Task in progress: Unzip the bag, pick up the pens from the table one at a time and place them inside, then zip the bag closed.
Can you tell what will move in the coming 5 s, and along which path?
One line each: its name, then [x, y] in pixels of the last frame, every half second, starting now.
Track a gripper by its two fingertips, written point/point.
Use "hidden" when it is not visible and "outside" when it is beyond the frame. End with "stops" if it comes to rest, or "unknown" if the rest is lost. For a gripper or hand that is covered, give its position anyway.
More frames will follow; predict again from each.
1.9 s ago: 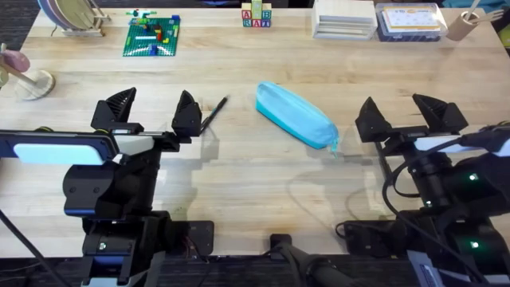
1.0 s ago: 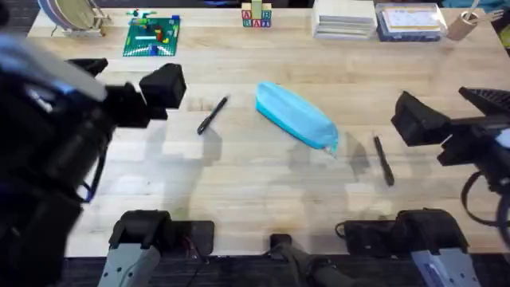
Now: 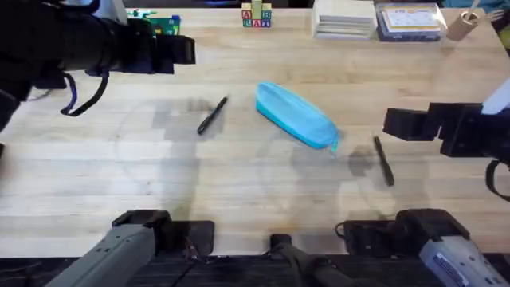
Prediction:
robot's left gripper: [129, 50]/[178, 53] [164, 28]/[204, 46] [213, 23]/[233, 48] [239, 26]/[247, 57] [252, 27]/[255, 62] [261, 55]/[262, 83] [265, 72]/[265, 100] [265, 73]/[265, 101] [265, 86]/[265, 86] stops
robot's right gripper: [386, 118]/[433, 120] [385, 118]/[432, 120] [386, 118]/[432, 120] [385, 118]/[432, 120] [385, 118]/[432, 120] [385, 118]/[432, 120] [385, 118]/[432, 120] [385, 118]/[432, 120] [385, 118]/[432, 120] [356, 142]/[392, 143] [347, 141]/[380, 144]

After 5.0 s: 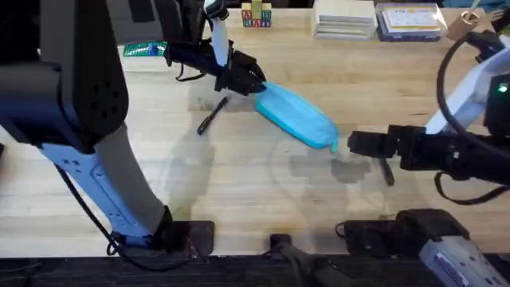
robot's right gripper: [347, 141]/[380, 144] [334, 146]/[367, 147] [324, 143]/[356, 141] [321, 142]/[350, 141] [322, 142]/[344, 140] [326, 142]/[338, 141] [331, 141]/[331, 141] [331, 141]/[331, 141] [337, 121]/[337, 121] [329, 114]/[329, 114] [316, 109]/[316, 109]

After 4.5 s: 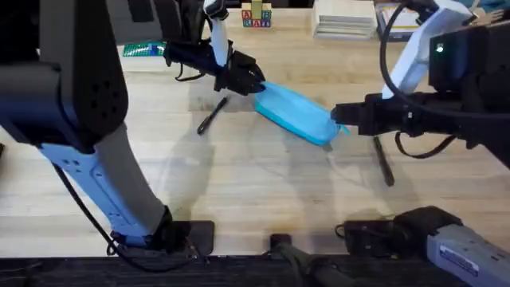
robot's left gripper: [264, 86]/[264, 86] [265, 86]/[265, 86] [264, 86]/[264, 86] [264, 86]/[264, 86] [264, 86]/[264, 86] [264, 87]/[264, 87] [264, 87]/[264, 87] [264, 87]/[264, 87] [264, 87]/[264, 87] [265, 73]/[264, 101] [256, 64]/[257, 94]
robot's right gripper: [329, 114]/[329, 114] [316, 109]/[316, 109] [311, 95]/[311, 95] [289, 89]/[289, 89] [273, 79]/[273, 79] [263, 76]/[263, 76] [263, 76]/[263, 76] [253, 78]/[278, 79] [288, 80]/[320, 73] [317, 110]/[353, 95] [320, 114]/[357, 100]

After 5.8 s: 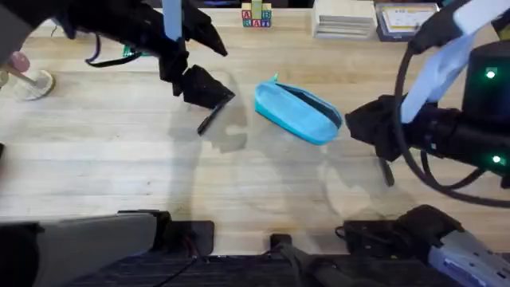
robot's left gripper: [225, 55]/[234, 92] [208, 59]/[231, 85] [207, 62]/[232, 86] stops
robot's right gripper: [343, 114]/[343, 114] [343, 121]/[343, 121] [341, 120]/[342, 120] [326, 116]/[326, 116] [314, 115]/[315, 114] [302, 127]/[323, 105] [311, 96]/[341, 75] [336, 131]/[371, 114] [364, 152]/[406, 141] [368, 147]/[413, 140] [377, 145]/[426, 140]

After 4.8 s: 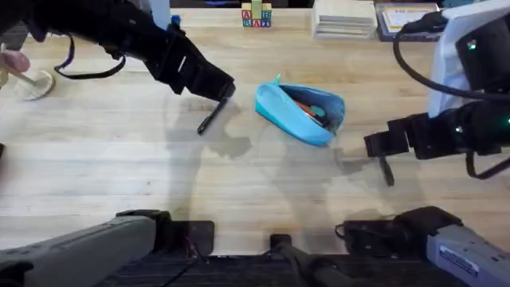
robot's right gripper: [373, 146]/[421, 139] [384, 144]/[433, 141] [380, 152]/[425, 140] [370, 162]/[410, 150] [377, 151]/[419, 146] [370, 150]/[410, 144] [368, 149]/[405, 139] [364, 145]/[401, 135] [360, 142]/[397, 134] [356, 136]/[393, 133] [356, 134]/[390, 132]

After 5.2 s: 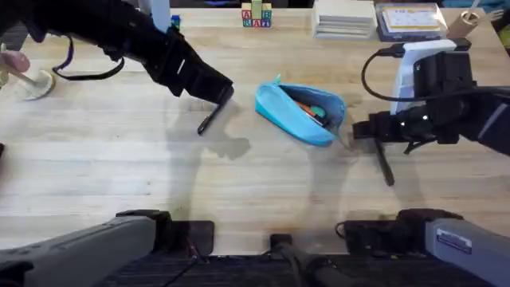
black pen: [383, 160] [379, 159] [379, 158] [400, 116] [406, 98] [380, 84] [347, 88] [332, 96] [322, 106] [319, 111] [319, 113]
robot's right gripper: [359, 135]/[387, 133] [373, 137]/[374, 137] [375, 135]/[375, 135] [404, 84]/[404, 84] [421, 56]/[421, 56] [390, 39]/[390, 39] [348, 53]/[348, 53] [312, 63]/[312, 63] [305, 79]/[305, 79] [304, 88]/[304, 88] [296, 101]/[312, 76]

